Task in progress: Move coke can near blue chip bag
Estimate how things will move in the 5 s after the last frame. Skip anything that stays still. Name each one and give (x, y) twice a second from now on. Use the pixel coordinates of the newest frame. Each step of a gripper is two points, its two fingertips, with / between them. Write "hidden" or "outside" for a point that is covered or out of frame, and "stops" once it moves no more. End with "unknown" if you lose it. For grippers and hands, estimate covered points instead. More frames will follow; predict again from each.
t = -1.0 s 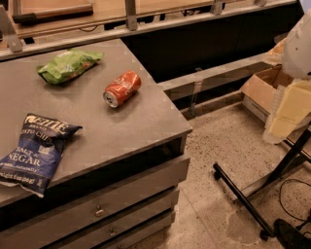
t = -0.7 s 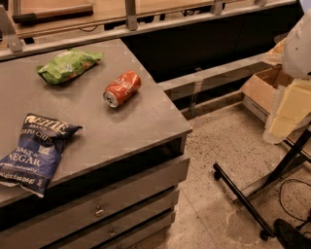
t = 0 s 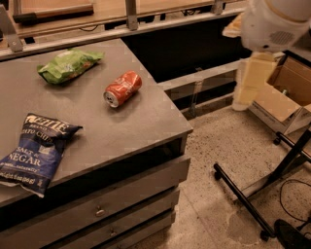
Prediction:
red coke can: (122, 89) (122, 89) (122, 89) (122, 89) (122, 89) (122, 89) (122, 89) (122, 89) (122, 89) (120, 83) (118, 77)
robot gripper: (224, 34)/(240, 108) (190, 25)/(214, 94) (183, 23)/(207, 92) (165, 25)/(198, 92) (136, 36)/(177, 94) (115, 50)/(161, 97) (102, 63)/(148, 101) (103, 65)/(146, 102) (113, 70)/(143, 99) (115, 66)/(140, 90) (118, 63)/(137, 82)

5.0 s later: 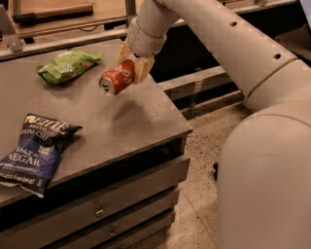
red coke can: (118, 77) (117, 79) (111, 82) (104, 95) (90, 101) (81, 114) (86, 123) (91, 128) (90, 128) (89, 129) (91, 132)
robot gripper: (118, 63)/(137, 82) (116, 62)/(137, 85) (106, 59)/(132, 88) (98, 72)/(125, 99) (80, 78)/(111, 104) (69, 91)/(102, 113) (75, 101)/(106, 121) (81, 107)/(110, 127) (80, 107)/(110, 127) (76, 105)/(109, 129) (66, 96)/(117, 131)

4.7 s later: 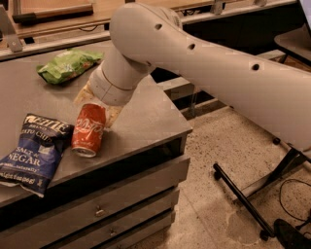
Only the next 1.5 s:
robot gripper: (75, 104)/(108, 129) (62, 92)/(121, 132) (69, 62)/(137, 114) (80, 36)/(147, 94)

